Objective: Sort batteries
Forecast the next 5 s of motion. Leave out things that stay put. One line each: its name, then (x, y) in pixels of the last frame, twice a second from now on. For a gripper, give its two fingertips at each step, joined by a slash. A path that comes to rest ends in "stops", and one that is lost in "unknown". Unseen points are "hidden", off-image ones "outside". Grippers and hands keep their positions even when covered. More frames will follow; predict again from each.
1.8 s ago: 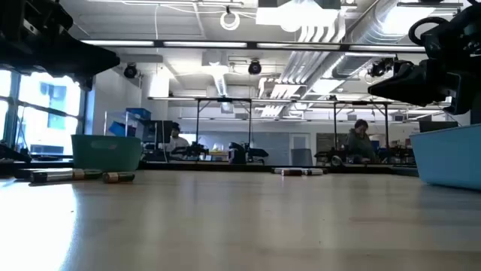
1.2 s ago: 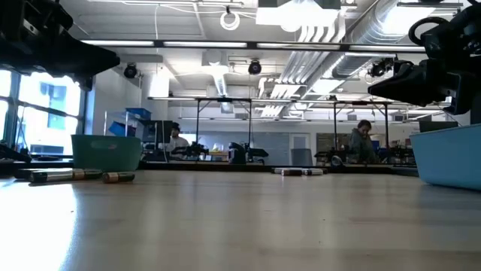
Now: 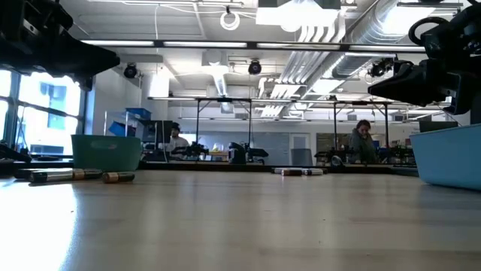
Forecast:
robot's left gripper: (118, 60)/(115, 56) (118, 37)/(115, 32) (118, 34)/(115, 29) (118, 23)/(115, 19) stops
robot's right gripper: (370, 95)/(369, 94) (366, 95)/(365, 94) (371, 39)/(370, 40) outside outside outside outside outside outside outside outside

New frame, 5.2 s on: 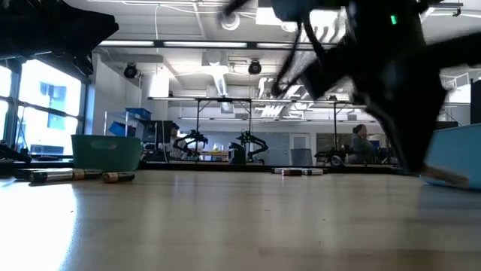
black and copper battery: (441, 176) (430, 53) hidden hidden hidden hidden hidden hidden hidden hidden hidden
robot's right gripper: (413, 162)/(412, 161) (414, 45)/(414, 45) (479, 98)/(479, 98) outside outside outside (479, 109)/outside (452, 50)/(429, 78) outside outside outside

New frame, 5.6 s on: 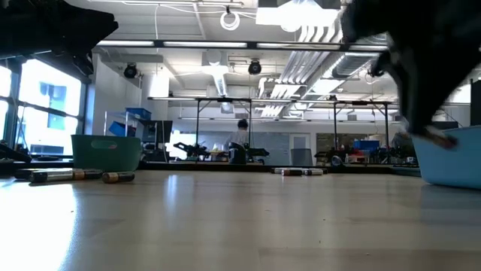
black and copper battery: (434, 135) (458, 83) hidden hidden hidden hidden hidden hidden hidden hidden hidden
robot's right gripper: (410, 126)/(409, 126) (464, 91)/(464, 90) outside outside outside (428, 61)/(436, 76) outside outside outside outside outside

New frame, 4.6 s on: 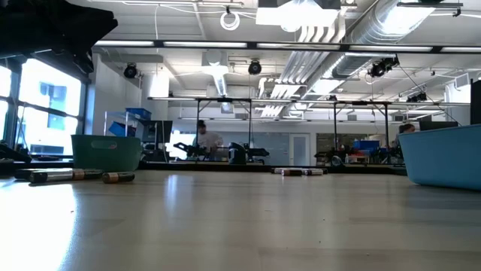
blue plastic bin: (443, 157) (443, 157) (444, 154) (451, 156) stops
black and copper battery: hidden hidden hidden (461, 171) (367, 91) (303, 57) (252, 40) (222, 29) stops
robot's left gripper: (116, 20)/(113, 15) (116, 20)/(113, 15) (116, 20)/(113, 15) (116, 20)/(113, 15) (115, 16)/(112, 11) (117, 5)/outside (160, 24)/(157, 17) (217, 12)/outside (235, 29)/(231, 6) (236, 25)/(235, 15) (234, 20)/(233, 15)
robot's right gripper: outside outside outside outside (364, 91)/(363, 91) (243, 42)/(243, 44) (218, 41)/(218, 42) (217, 31)/(217, 32) stops

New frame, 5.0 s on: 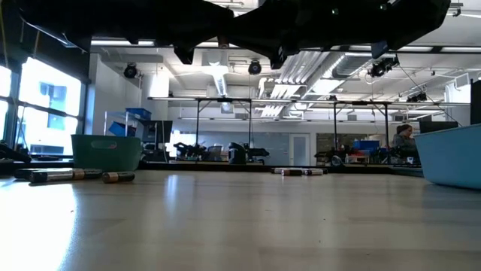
black and copper battery: (223, 29) (223, 31) (218, 36) (205, 49) (162, 92) (119, 135) hidden hidden hidden hidden hidden
robot's left gripper: (234, 20)/(233, 15) (234, 19)/(233, 15) (234, 22)/(232, 18) (221, 29)/(220, 25) (159, 80)/(161, 80) (122, 132)/(124, 133) (112, 159)/(114, 160) (111, 169)/(113, 169) (111, 168)/(114, 169) (112, 165)/(117, 167) (127, 138)/(134, 141)
robot's right gripper: (217, 33)/(217, 35) (217, 36)/(218, 39) (217, 36)/(218, 46) (238, 85)/(244, 89) (240, 93)/(247, 99) (238, 88)/(245, 94) stops

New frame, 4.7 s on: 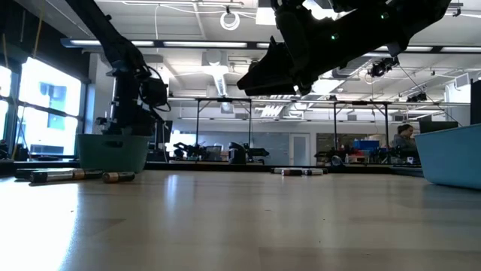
robot's left gripper: (115, 156)/(122, 159) (141, 116)/(148, 118) (186, 72)/(191, 68) (206, 36)/(204, 26) (211, 51)/(210, 42) stops
robot's right gripper: (238, 88)/(245, 94) (243, 91)/(251, 95) (272, 63)/(277, 69) (304, 55)/(302, 66) (443, 29)/(412, 61) outside outside outside outside outside outside

